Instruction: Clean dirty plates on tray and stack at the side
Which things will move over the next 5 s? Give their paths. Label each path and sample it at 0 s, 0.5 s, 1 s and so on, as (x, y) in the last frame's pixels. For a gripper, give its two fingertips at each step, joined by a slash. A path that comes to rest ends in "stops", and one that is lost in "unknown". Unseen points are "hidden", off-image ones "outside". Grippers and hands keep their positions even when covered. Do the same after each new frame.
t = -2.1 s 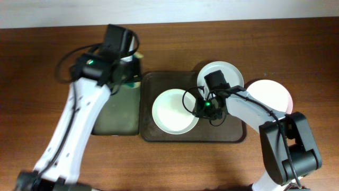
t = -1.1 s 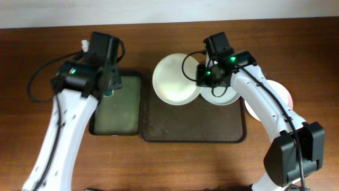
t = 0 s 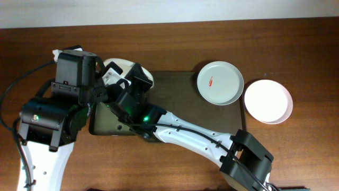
cream white plate: (126, 79) (151, 87) (164, 96) (166, 98) (166, 98) (170, 90) (203, 86) (264, 95) (270, 98) (268, 100) (268, 100)
green and yellow sponge: hidden hidden hidden hidden (94, 83) (94, 83) (98, 80) (106, 74) (112, 74) (117, 74) (117, 74)
robot's left gripper: (87, 83)/(87, 83) (87, 84)/(87, 84) (88, 84)/(88, 84) (91, 84)/(91, 84) (92, 84)/(92, 84) (91, 84)/(91, 84) (91, 85)/(91, 85) (102, 76)/(102, 76) (113, 74)/(113, 74) stops
robot's right gripper: (138, 65)/(138, 64) (145, 74)/(145, 74) (182, 82)/(193, 82) (184, 100)/(193, 100) (184, 99)/(193, 99) (186, 101)/(186, 101) (261, 82)/(261, 82) (293, 110)/(293, 110) (288, 110)/(293, 115) (249, 80)/(264, 83) (240, 77)/(254, 79)

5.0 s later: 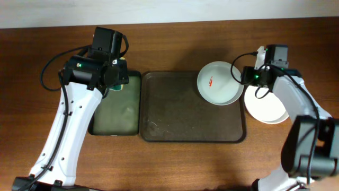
pale blue plate: (220, 83) (219, 82) (213, 80) (197, 101) (200, 100) (200, 100) (200, 101) (197, 102) (193, 105) (190, 106) (190, 106)
green and yellow sponge: (117, 74) (117, 74) (117, 74) (117, 74) (117, 74) (117, 74) (117, 74) (126, 74) (142, 74) (155, 78) (167, 86)
robot's left gripper: (113, 74)/(113, 74) (113, 74)/(113, 74) (113, 74)/(113, 74) (113, 74)/(113, 74) (113, 74)/(113, 74) (113, 74)/(113, 74) (113, 74)/(113, 74) (113, 74)/(113, 74) (137, 75)/(137, 75) (166, 85)/(166, 85) (176, 88)/(176, 88)
robot's right gripper: (241, 77)/(255, 78) (237, 79)/(248, 81) (235, 82)/(235, 82) (219, 102)/(219, 102) (216, 93)/(237, 92) (225, 102)/(228, 103) (221, 104)/(224, 105) (216, 105)/(216, 106) (209, 106)/(216, 107) (212, 108)/(213, 108) (213, 107)/(213, 107)

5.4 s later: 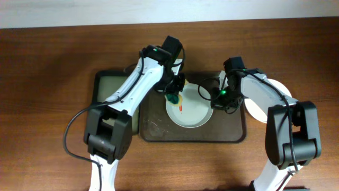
green and yellow sponge: (176, 92) (176, 94) (175, 93) (175, 93) (174, 94) (174, 96) (175, 97) (176, 97) (178, 98) (184, 99) (193, 87)
robot's left gripper: (177, 92)/(177, 92) (178, 94)/(178, 94) (177, 94)/(177, 94) (177, 94)/(177, 94) (174, 94)/(174, 94) (174, 95)/(175, 95) (176, 97)/(176, 97) (176, 96)/(176, 96) (177, 97)/(177, 97) (182, 99)/(182, 99) (196, 89)/(196, 89)

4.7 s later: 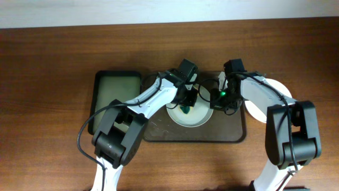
pale blue plate: (190, 105) (189, 105) (189, 105) (189, 104) (189, 104) (189, 104) (187, 105) (170, 102) (136, 88) (126, 81) (122, 77)
green and yellow sponge: (188, 100) (187, 92) (182, 99) (184, 95) (180, 88) (171, 74) (133, 60) (96, 73) (93, 70) stops
robot's left gripper: (191, 102)/(191, 102) (181, 85)/(181, 85) (180, 104)/(180, 104) (193, 91)/(193, 91) (180, 90)/(180, 90) (191, 86)/(191, 86) (107, 71)/(109, 71) (101, 75)/(101, 75) (96, 72)/(96, 72) (90, 73)/(90, 73) (90, 73)/(90, 73)
robot's right gripper: (211, 107)/(211, 107) (211, 107)/(211, 107) (211, 107)/(211, 107) (211, 107)/(211, 107) (211, 107)/(211, 107) (209, 107)/(212, 107) (208, 108)/(209, 108) (203, 89)/(203, 89) (160, 81)/(160, 81) (136, 61)/(136, 61) (141, 65)/(142, 65)

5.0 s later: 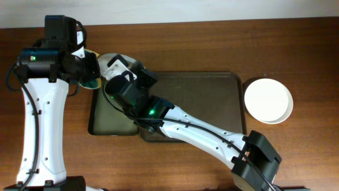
pale blue plate: (122, 75) (159, 87) (242, 80) (277, 88) (267, 97) (269, 101) stops
green and yellow sponge: (91, 70) (91, 70) (101, 73) (118, 83) (122, 89) (123, 98) stops
robot's left gripper: (90, 73)/(90, 73) (90, 73)/(90, 73) (106, 73)/(106, 73) (118, 84)/(118, 84) (122, 89)/(122, 89) (116, 98)/(133, 97) (108, 78)/(134, 76) (107, 72)/(133, 69) stops
robot's right gripper: (140, 63)/(140, 63) (169, 80)/(169, 80) (286, 90)/(286, 90) (293, 106)/(293, 106) (281, 106)/(286, 111) (280, 106)/(287, 111) (260, 87)/(280, 100) (223, 90)/(245, 95) (215, 91)/(238, 94) (229, 92)/(263, 83) (334, 131)/outside

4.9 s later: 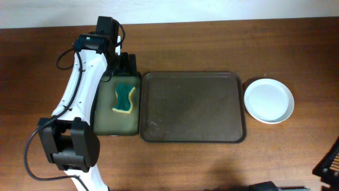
robot's left gripper: (107, 72)/(133, 70) (107, 72)/(133, 70) (107, 72)/(133, 70) (107, 72)/(133, 70) (107, 72)/(133, 70) (107, 72)/(133, 70) (118, 65)/(147, 65) (61, 95)/(100, 92) (59, 131)/(94, 125) (56, 116)/(85, 113) (82, 122)/(105, 115)
robot's right gripper: outside (268, 106)/(303, 107) (236, 116)/(263, 114) stops

